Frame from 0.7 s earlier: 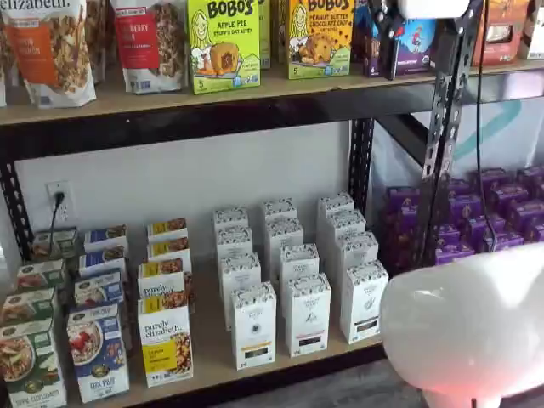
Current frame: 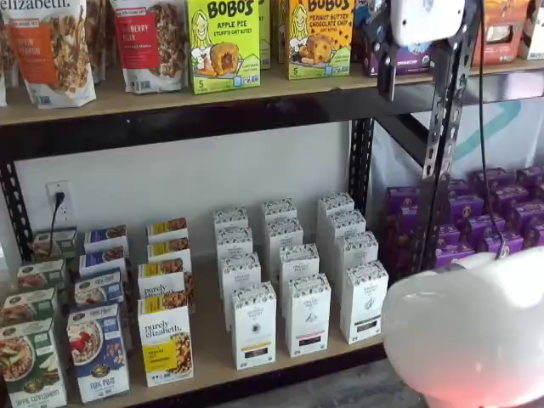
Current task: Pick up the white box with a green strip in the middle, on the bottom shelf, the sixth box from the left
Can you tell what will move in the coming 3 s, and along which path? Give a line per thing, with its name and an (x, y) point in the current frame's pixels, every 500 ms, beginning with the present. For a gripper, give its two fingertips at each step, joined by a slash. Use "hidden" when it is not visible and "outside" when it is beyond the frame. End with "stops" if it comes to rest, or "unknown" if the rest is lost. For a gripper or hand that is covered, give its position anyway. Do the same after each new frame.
white gripper with black fingers: (387, 101)/(441, 95) (375, 147)/(431, 141) (369, 195)/(420, 187) (364, 243)/(409, 234) (358, 267)/(401, 257) (353, 284)/(394, 275) (349, 295)/(389, 286)

